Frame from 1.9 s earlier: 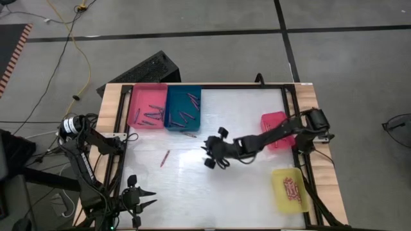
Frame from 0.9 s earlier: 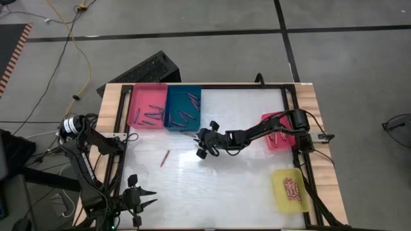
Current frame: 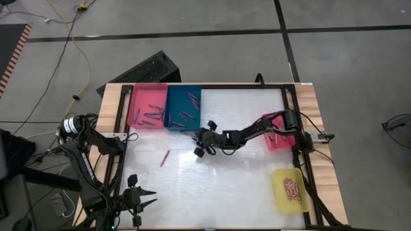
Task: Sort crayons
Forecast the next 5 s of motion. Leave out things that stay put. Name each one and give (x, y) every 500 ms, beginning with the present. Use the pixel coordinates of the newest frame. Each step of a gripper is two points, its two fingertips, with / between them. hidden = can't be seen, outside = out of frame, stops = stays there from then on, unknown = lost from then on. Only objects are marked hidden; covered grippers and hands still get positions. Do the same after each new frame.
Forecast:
pink crayon: (189, 134) (189, 134) (189, 134) (189, 134) (189, 133) (193, 150) (203, 161) (237, 150) (262, 141) (269, 135) hidden
robot's right gripper: (192, 138)/(195, 134) (192, 136)/(194, 132) (192, 137)/(195, 132) (192, 139)/(194, 135) (194, 142)/(195, 142) (192, 156)/(192, 156) (206, 163)/(206, 163) (241, 154)/(241, 154) (266, 147)/(267, 147) (276, 145)/(276, 145) (285, 143)/(285, 143)

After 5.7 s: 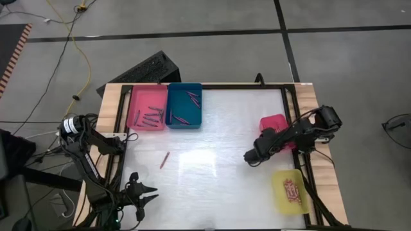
pink crayon: (164, 160) (164, 160) (164, 160) (164, 160) (164, 160) (165, 161) (168, 163) (174, 167) (181, 178) (183, 188) (182, 194)
robot's left gripper: (158, 191)/(159, 196) (158, 191)/(159, 196) (158, 193)/(158, 198) (164, 178)/(166, 182) (163, 164)/(165, 168) (162, 164)/(165, 167) (163, 166)/(163, 167) (170, 170)/(170, 170) (172, 178)/(172, 178) (171, 187)/(171, 187) (170, 193)/(170, 193)
robot's right gripper: (280, 142)/(280, 142) (279, 141)/(284, 140) (269, 137)/(274, 135) (245, 141)/(249, 139) (239, 147)/(243, 145) (237, 150)/(241, 147) (235, 151)/(239, 148) (220, 160)/(224, 156) (209, 191)/(211, 185) (199, 211)/(199, 203) (190, 202)/(190, 195)

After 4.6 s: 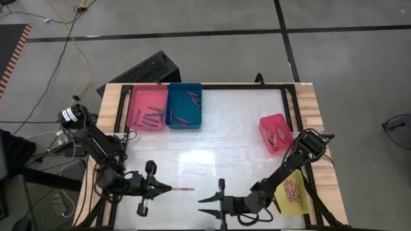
pink crayon: (183, 189) (182, 196) (174, 185) (182, 178) (182, 178) (182, 178) (182, 178) (184, 179) (192, 181) (215, 181) hidden
robot's left gripper: (171, 188)/(171, 188) (170, 192)/(170, 192) (174, 178)/(174, 178) (182, 175)/(182, 175) (182, 175)/(182, 175) (183, 175)/(183, 175) (183, 174)/(183, 174) (180, 175)/(181, 177) (170, 173)/(172, 186) (169, 178)/(170, 191) (169, 181)/(170, 193)
robot's right gripper: (199, 210)/(199, 202) (189, 198)/(188, 191) (187, 188)/(187, 181) (190, 190)/(191, 183) (186, 184)/(188, 173) (180, 183)/(181, 172) (179, 178)/(179, 178) (182, 176)/(182, 176) (189, 184)/(189, 184) (220, 186)/(220, 186) (270, 184)/(271, 184)

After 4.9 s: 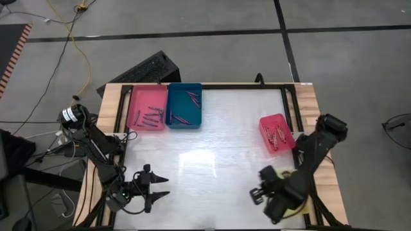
robot's left gripper: (169, 181)/(170, 193) (169, 181)/(170, 193) (169, 183)/(170, 194) (169, 183)/(170, 194) (170, 188)/(169, 198) (159, 219)/outside (134, 180)/(122, 192) (127, 159)/(115, 171) (126, 161)/(114, 171) (129, 162)/(118, 172) (119, 146)/(108, 157)
robot's right gripper: (260, 184)/(260, 184) (291, 183)/(291, 183) (292, 189)/(293, 189) (288, 192)/(294, 190) (237, 193)/(240, 187) (212, 213)/(212, 203) (218, 181)/(217, 172) (251, 150)/(250, 141) (251, 161)/(249, 153) (267, 144)/(263, 138) (279, 126)/(277, 120)

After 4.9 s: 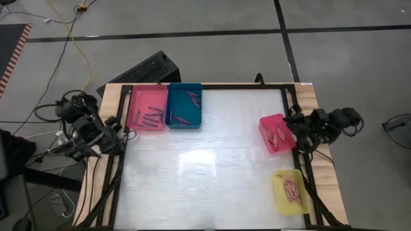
robot's left gripper: (116, 148)/(103, 158) (131, 167)/(119, 177) (138, 174)/(127, 184) (146, 174)/(137, 184) (154, 164)/(147, 175) (159, 153)/(153, 163) stops
robot's right gripper: (282, 129)/(279, 122) (270, 136)/(268, 130) (263, 141)/(262, 136) (258, 149)/(257, 144) (256, 146)/(256, 140) (254, 140)/(254, 135) stops

